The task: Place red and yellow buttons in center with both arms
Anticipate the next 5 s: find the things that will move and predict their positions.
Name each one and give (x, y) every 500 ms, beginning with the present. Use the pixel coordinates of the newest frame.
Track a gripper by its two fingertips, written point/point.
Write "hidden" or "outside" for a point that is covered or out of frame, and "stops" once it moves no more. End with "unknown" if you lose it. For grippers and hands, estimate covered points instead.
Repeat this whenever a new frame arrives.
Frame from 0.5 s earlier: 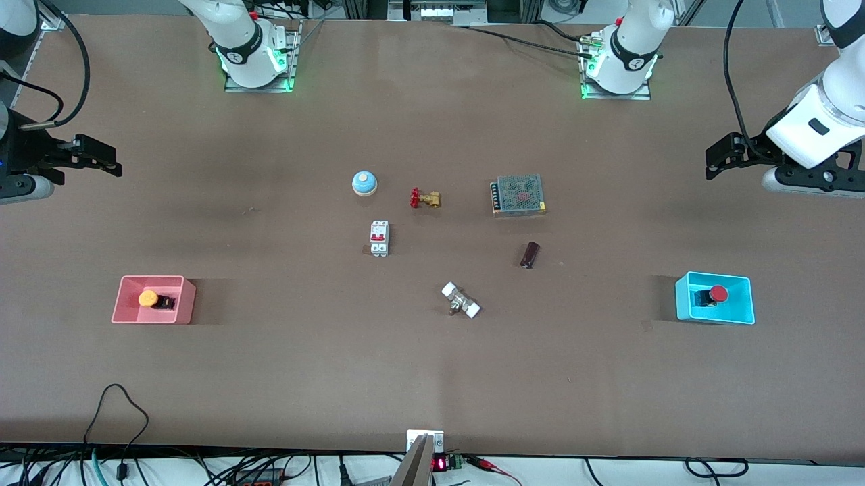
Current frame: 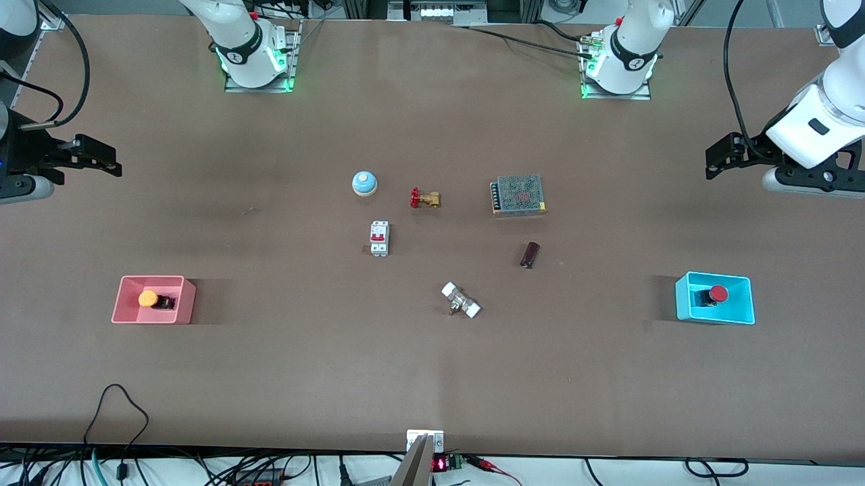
red push button: (714, 294) (714, 294) (714, 294) (714, 294) (714, 294) (714, 294) (714, 294) (714, 294) (727, 289) (710, 270) (642, 244)
robot's left gripper: (708, 176)/(762, 181) (712, 196)/(764, 199) (719, 246)/(767, 247) (714, 289)/(756, 291) (708, 300)/(748, 304) (696, 296)/(734, 300) (693, 296)/(724, 300) (700, 299)/(713, 300) (714, 301)/(728, 302) (720, 266)/(735, 267) (630, 245)/(644, 244)
robot's right gripper: (64, 179)/(117, 172) (73, 198)/(124, 191) (88, 240)/(134, 235) (91, 274)/(136, 269) (107, 286)/(149, 281) (119, 289)/(159, 287) (123, 296)/(162, 294) (128, 298)/(166, 296) (128, 302)/(166, 300) (133, 304)/(169, 302) (144, 304)/(162, 303)

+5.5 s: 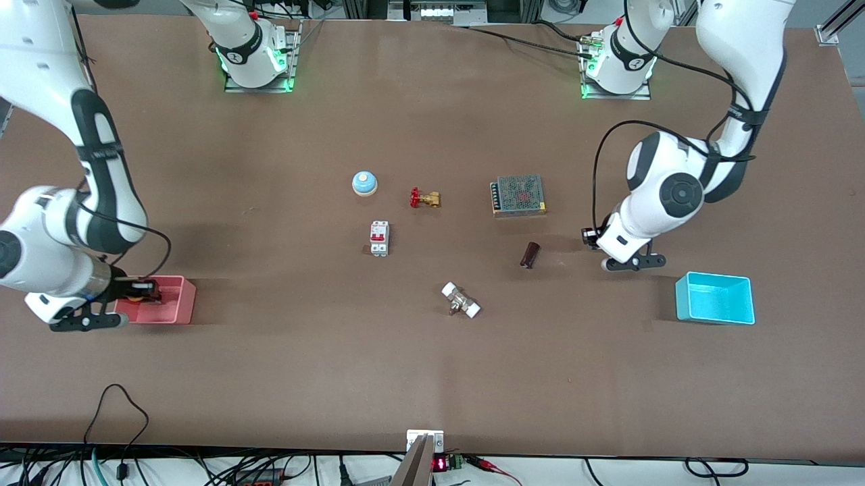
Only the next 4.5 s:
yellow push button: (143, 293) (161, 249) (220, 254) (279, 259) (291, 264) stops
robot's left gripper: (589, 242)/(602, 241) (588, 238)/(601, 237) (582, 237)/(610, 235) (590, 242)/(626, 239) (649, 245)/(694, 248) (705, 215)/(759, 222) (730, 186)/(788, 193) (725, 184)/(782, 191) stops
robot's right gripper: (137, 296)/(154, 295) (149, 253)/(168, 251) (259, 262)/(277, 260) (277, 267)/(293, 265) (282, 268)/(300, 266) (276, 269)/(305, 266) (223, 267)/(263, 266) (122, 228)/(169, 228) (81, 200)/(134, 200) (71, 190)/(123, 191)

